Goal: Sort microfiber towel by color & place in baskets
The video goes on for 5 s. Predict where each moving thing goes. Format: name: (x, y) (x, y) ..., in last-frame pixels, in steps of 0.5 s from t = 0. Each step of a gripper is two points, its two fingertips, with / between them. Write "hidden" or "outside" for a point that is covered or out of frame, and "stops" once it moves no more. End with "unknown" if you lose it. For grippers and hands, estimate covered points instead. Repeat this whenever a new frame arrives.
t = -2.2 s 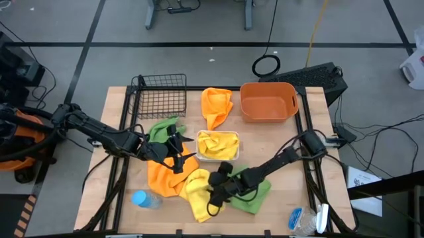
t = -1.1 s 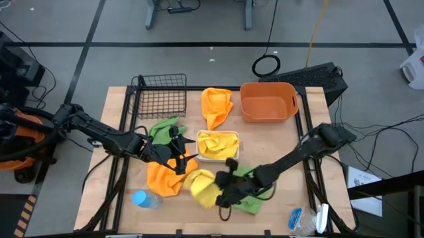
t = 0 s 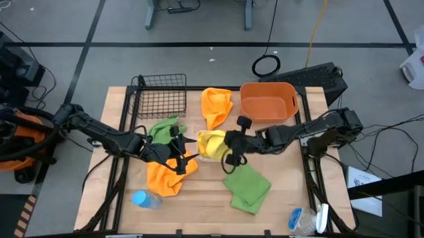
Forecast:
robot's left gripper: (197, 141)/(199, 154) (196, 141)/(199, 154) (198, 140)/(201, 152) (201, 136)/(203, 147) (204, 135)/(206, 146) (203, 137)/(205, 148) (205, 138)/(207, 150) (209, 139)/(209, 151) (208, 139)/(208, 150) (199, 143)/(199, 154) (194, 143)/(194, 155)
robot's right gripper: (224, 137)/(225, 137) (217, 140)/(217, 140) (217, 145)/(217, 145) (217, 149)/(219, 146) (219, 153)/(221, 146) (217, 151)/(219, 148) (218, 153)/(218, 151) (218, 156)/(219, 150) (219, 156)/(222, 146) (208, 147)/(208, 147) (209, 151)/(209, 151)

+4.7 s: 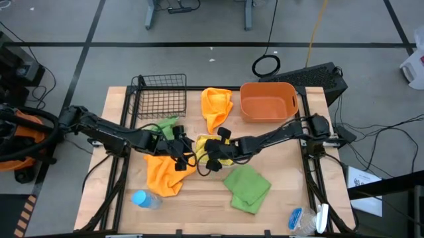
robot's left gripper: (194, 142)/(195, 154) (194, 143)/(194, 155) (194, 143)/(194, 155) (194, 143)/(194, 155) (194, 143)/(194, 155) (193, 143)/(194, 155) (181, 152)/(182, 164) (176, 147)/(178, 159) (169, 137)/(171, 147) (168, 131)/(170, 141) (169, 136)/(170, 142)
robot's right gripper: (208, 147)/(208, 146) (209, 151)/(209, 151) (210, 151)/(210, 150) (210, 144)/(210, 144) (212, 147)/(212, 147) (212, 145)/(212, 145) (215, 157)/(215, 156) (218, 167)/(218, 167) stops

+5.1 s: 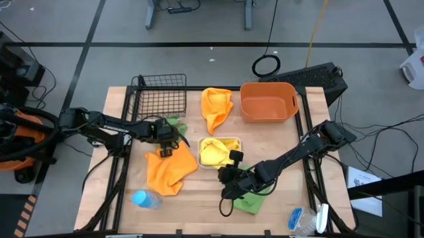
green towel: (168, 131) (173, 131) (180, 127) (187, 132) (192, 139) (196, 143) (198, 147) (202, 147) (206, 145) (209, 144) (211, 144)
robot's left gripper: (171, 137)/(171, 140) (175, 135)/(175, 135) (181, 126)/(181, 126) (187, 131)/(187, 131) (190, 135)/(190, 135) (199, 146)/(199, 146) (195, 143)/(194, 146) (180, 137)/(180, 148) (194, 146)/(193, 161) (191, 155)/(190, 171) (179, 153)/(181, 160)
robot's right gripper: (218, 170)/(218, 170) (218, 170)/(218, 170) (212, 170)/(212, 170) (203, 159)/(204, 156) (196, 160)/(202, 145) (188, 150)/(194, 133) (191, 147)/(192, 146) (201, 144)/(202, 144) (201, 144)/(201, 143) (206, 139)/(206, 139) (202, 149)/(202, 148)

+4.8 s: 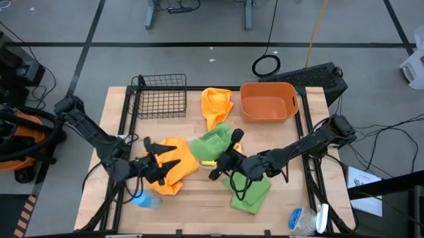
green towel: (211, 143) (211, 147) (210, 150) (209, 154) (208, 155) (206, 156) (203, 149) (192, 113) (168, 84) (166, 83) (166, 87)
robot's left gripper: (177, 148)/(181, 160) (188, 166)/(189, 169) (187, 165)/(188, 169) (191, 173)/(191, 173) (193, 166)/(194, 168) (197, 158)/(199, 165) (198, 149)/(198, 149) (177, 99)/(177, 100) (158, 76)/(158, 76) (159, 73)/(160, 75) (152, 69)/(155, 77)
robot's right gripper: (206, 141)/(206, 141) (200, 149)/(200, 149) (204, 151)/(204, 151) (206, 155)/(206, 154) (204, 154)/(204, 154) (203, 155)/(203, 154) (203, 158)/(204, 153) (213, 159)/(217, 146) (213, 161)/(217, 148) (214, 164)/(217, 152) (216, 171)/(218, 158)

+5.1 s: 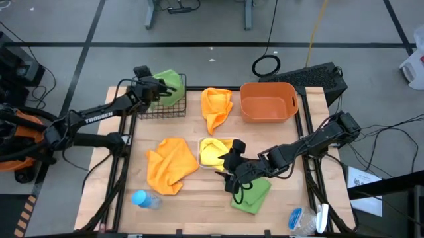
green towel: (166, 88) (165, 93) (165, 96) (164, 99) stops
green towel: (248, 189) (248, 189) (248, 189) (248, 189) (248, 189) (248, 189) (248, 189) (247, 189) (244, 189) (236, 190) (225, 188)
robot's left gripper: (149, 68)/(153, 78) (150, 75)/(155, 86) (153, 79)/(158, 90) (152, 87)/(156, 98) (155, 87)/(161, 98) (162, 86)/(172, 95) (182, 133)/(182, 146) (187, 140)/(189, 154) (189, 142)/(190, 157) (193, 146)/(194, 160) (207, 159)/(205, 175)
robot's right gripper: (216, 171)/(218, 158) (216, 171)/(218, 159) (216, 171)/(218, 158) (216, 171)/(218, 158) (216, 170)/(218, 157) (225, 181)/(228, 168) (247, 201)/(251, 189) (250, 182)/(256, 169) (249, 184)/(254, 176) (248, 187)/(248, 186) (234, 189)/(234, 189)

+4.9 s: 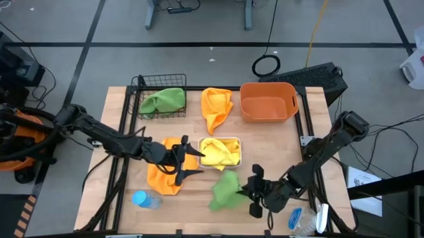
green towel: (227, 191) (219, 176) (215, 160) (213, 147) (207, 143) (172, 98) (164, 95) (164, 99) stops
robot's left gripper: (205, 156)/(204, 172) (206, 166)/(203, 183) (207, 156)/(207, 177) (210, 143)/(212, 157) (201, 141)/(201, 142) (166, 92)/(166, 93) (160, 90)/(160, 91) (159, 94)/(162, 97) (155, 86)/(162, 94) (167, 95)/(167, 96) (164, 92)/(164, 92)
robot's right gripper: (237, 191)/(237, 191) (230, 176)/(230, 176) (222, 160)/(222, 160) (219, 154)/(219, 154) (219, 158)/(221, 153) (219, 167)/(222, 157) (221, 171)/(223, 161) stops

